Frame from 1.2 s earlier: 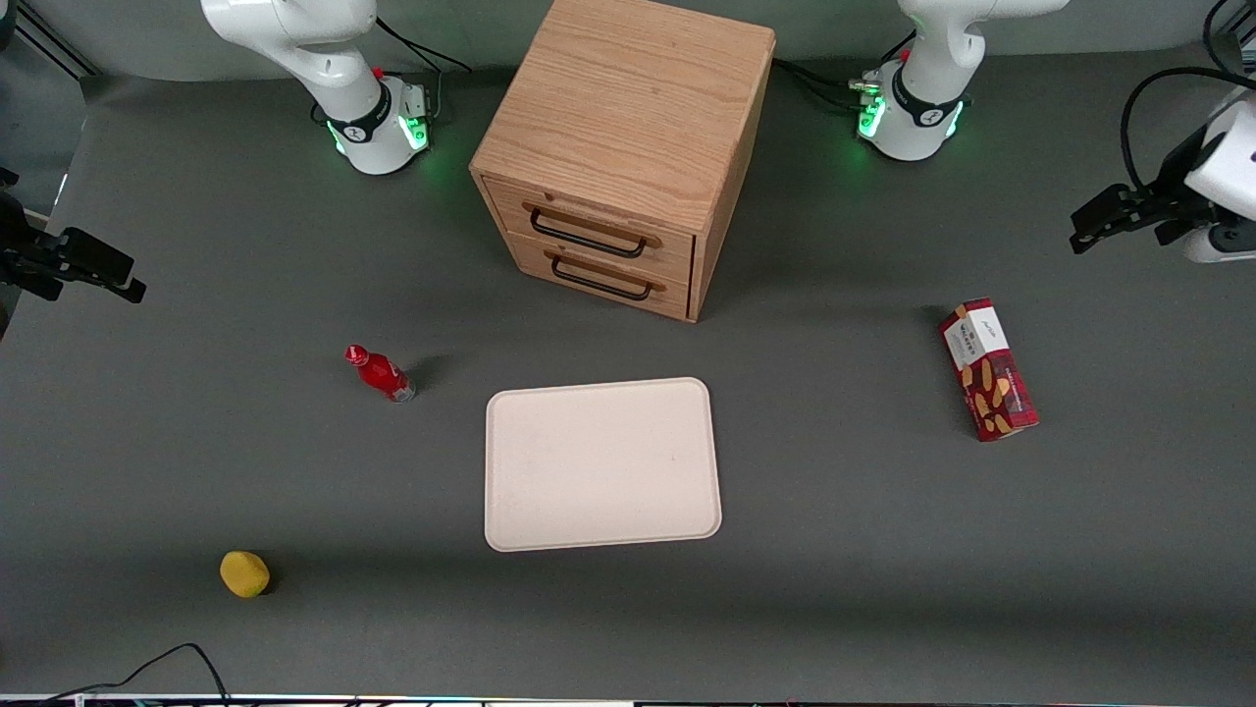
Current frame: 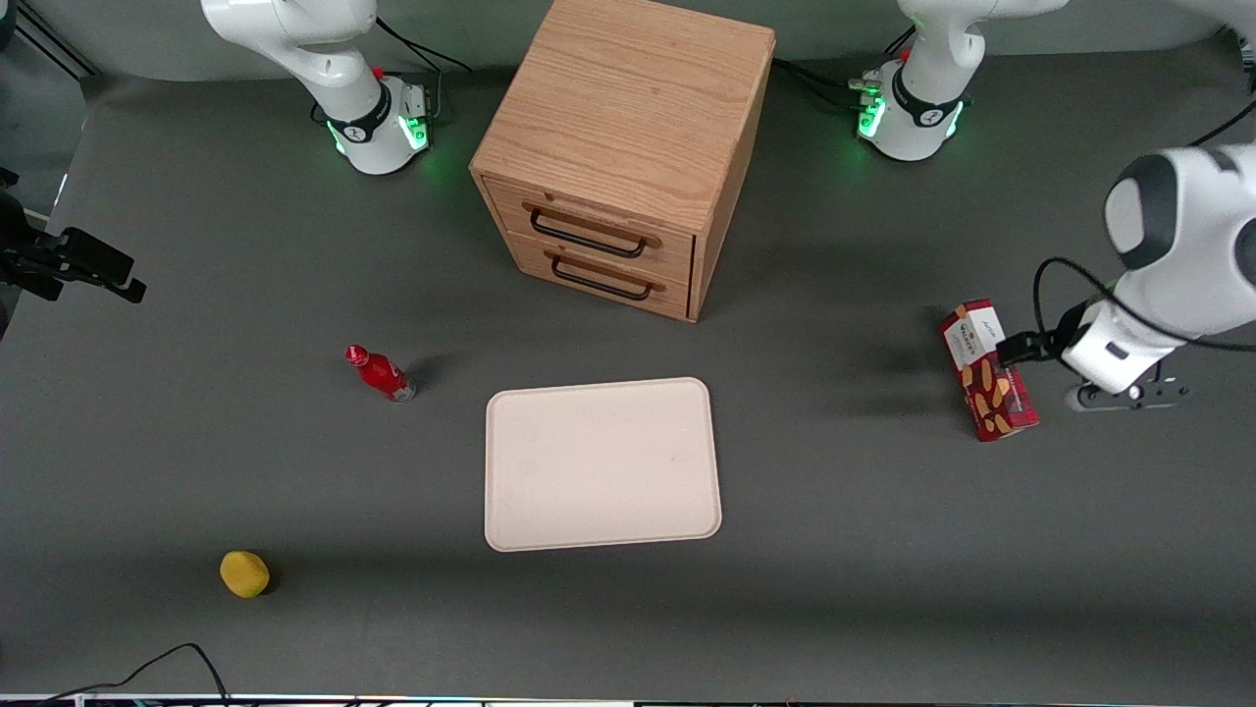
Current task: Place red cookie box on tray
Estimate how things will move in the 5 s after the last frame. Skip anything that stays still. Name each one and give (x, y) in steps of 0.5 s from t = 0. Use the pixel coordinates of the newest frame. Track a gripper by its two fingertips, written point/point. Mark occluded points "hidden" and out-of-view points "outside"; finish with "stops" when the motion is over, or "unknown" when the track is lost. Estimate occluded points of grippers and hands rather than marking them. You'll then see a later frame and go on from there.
red cookie box: (989, 369) (989, 369) (987, 370) (993, 359) (1034, 293) (1008, 259) (899, 302) (775, 367) (670, 427) (671, 449) (667, 449)
gripper: (1004, 360)/(1067, 355) (973, 383)/(1028, 378) (966, 378)/(1009, 373) (980, 374)/(992, 373) (1038, 309)/(1050, 308) (1025, 260)/(1038, 259) (818, 338)/(830, 335) (694, 403)/(704, 399) (667, 434)/(676, 429) (670, 458)/(679, 454) (666, 456)/(675, 453)

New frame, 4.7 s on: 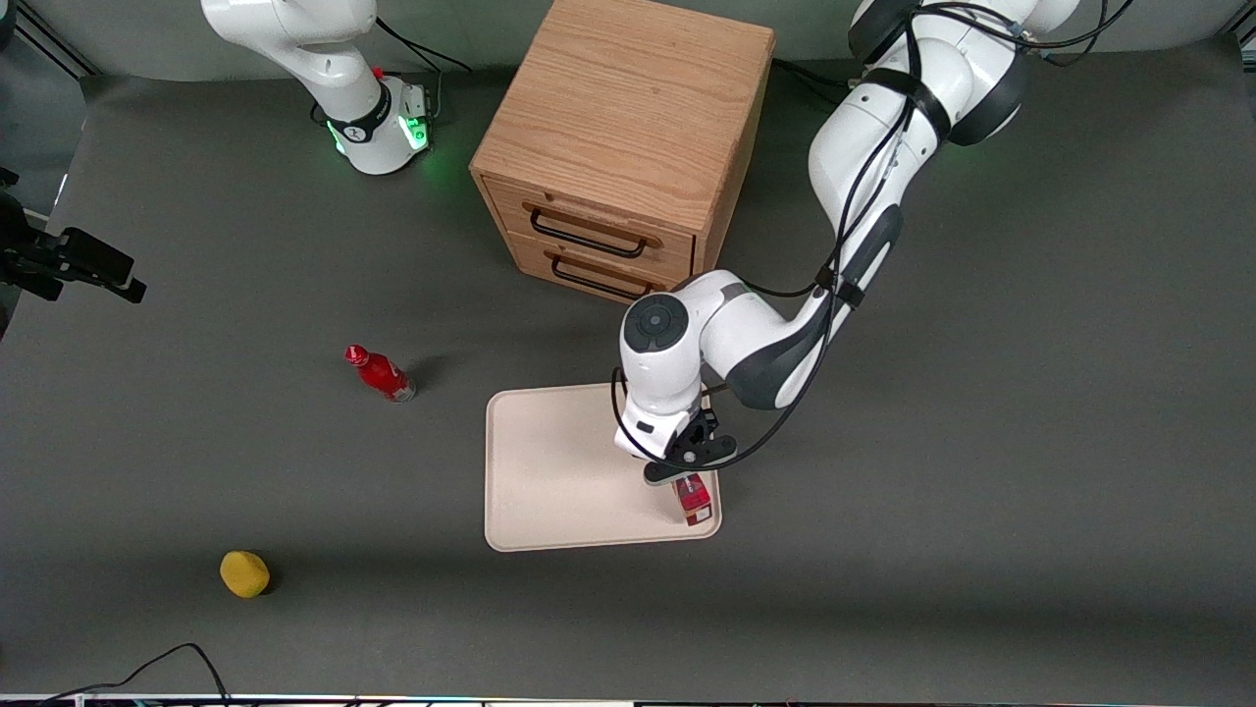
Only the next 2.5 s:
gripper: (671, 459)/(680, 456) (660, 453)/(669, 451) (649, 458)/(683, 447) (661, 446)/(716, 429) (712, 391)/(779, 378) (825, 351)/(896, 345)

